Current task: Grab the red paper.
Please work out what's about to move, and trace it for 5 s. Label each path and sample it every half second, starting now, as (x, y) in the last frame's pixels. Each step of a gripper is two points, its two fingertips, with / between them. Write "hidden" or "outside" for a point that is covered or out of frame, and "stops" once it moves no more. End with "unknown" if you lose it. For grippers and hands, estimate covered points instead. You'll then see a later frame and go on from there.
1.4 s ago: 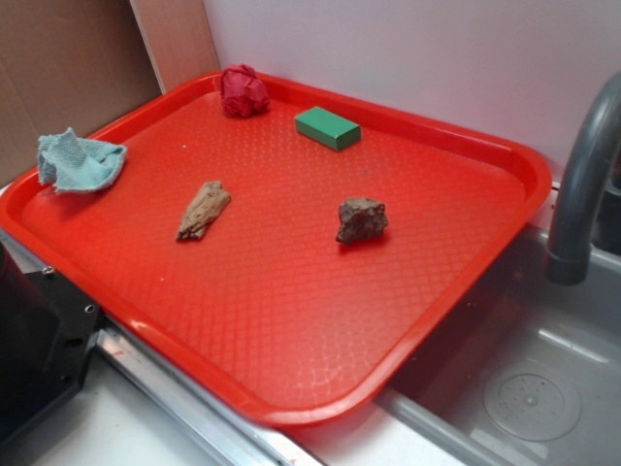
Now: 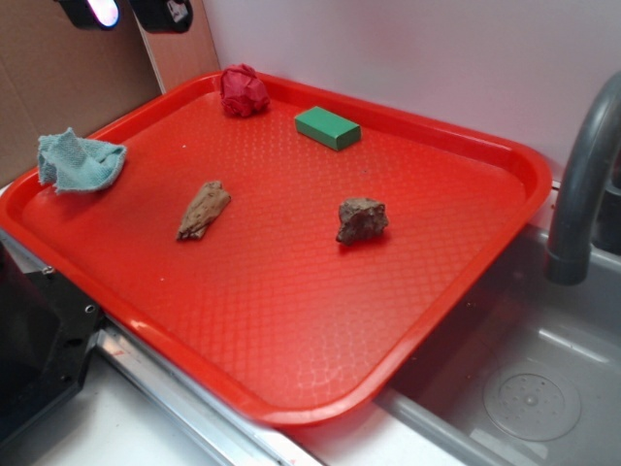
robot's right gripper: (117, 22)/(175, 22) (118, 21)/(177, 21) (150, 51)/(204, 51) (182, 71)/(232, 74) (201, 84)/(250, 87) (219, 101)/(266, 104) (226, 99)/(272, 102) (229, 76)/(275, 78) (233, 77)/(279, 79) (240, 97)/(283, 100) (238, 100)/(274, 103)

